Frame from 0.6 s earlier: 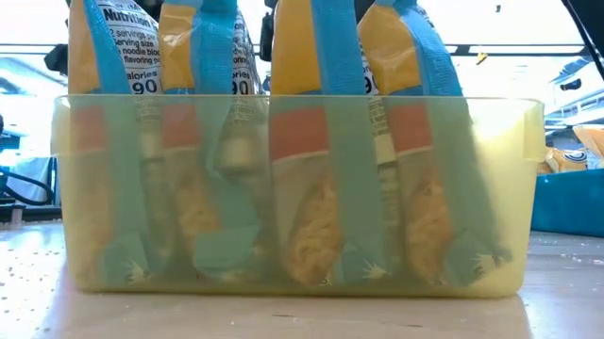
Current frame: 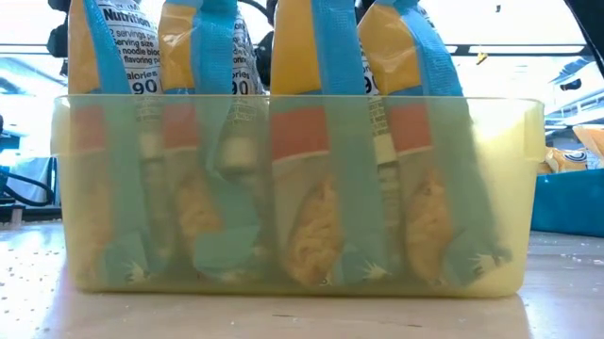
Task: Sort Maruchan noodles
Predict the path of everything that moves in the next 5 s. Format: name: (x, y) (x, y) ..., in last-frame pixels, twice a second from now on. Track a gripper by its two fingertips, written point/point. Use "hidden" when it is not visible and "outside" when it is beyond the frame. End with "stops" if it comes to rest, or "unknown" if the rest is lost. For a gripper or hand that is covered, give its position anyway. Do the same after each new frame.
red plastic bin of noodle packets: hidden hidden (98, 196) (99, 196) (100, 196) (62, 196) (55, 196) stops
left gripper: (146, 165)/(132, 165) (127, 168)/(113, 168) (112, 170)/(98, 170) (115, 163)/(99, 165) (118, 155)/(99, 160) (146, 108)/(127, 113) (175, 61)/(156, 66) (181, 38)/(165, 42) (182, 20)/(170, 24) (171, 23)/(162, 26) (149, 46)/(143, 49)
right gripper: (260, 165)/(274, 165) (231, 167)/(245, 167) (208, 169)/(222, 169) (208, 169)/(222, 169) (208, 169)/(222, 169) (162, 169)/(176, 169) (193, 118)/(208, 122) (307, 72)/(319, 76) (400, 27)/(408, 29) (444, 8)/(451, 9) (464, 29)/(470, 31)

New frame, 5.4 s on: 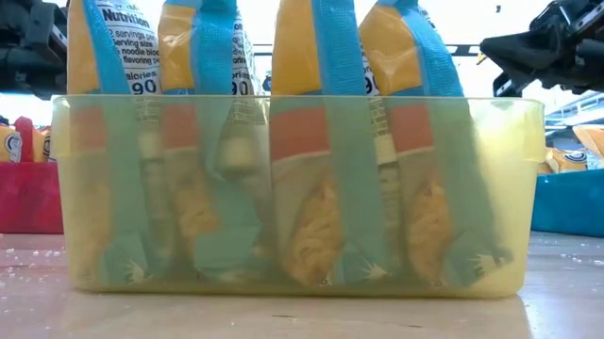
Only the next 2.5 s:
left gripper: (132, 64)/(127, 68) (132, 72)/(127, 76) (132, 80)/(127, 84) stops
right gripper: (480, 45)/(485, 48) (470, 65)/(475, 68) (459, 84)/(465, 87) (454, 92)/(460, 95) stops

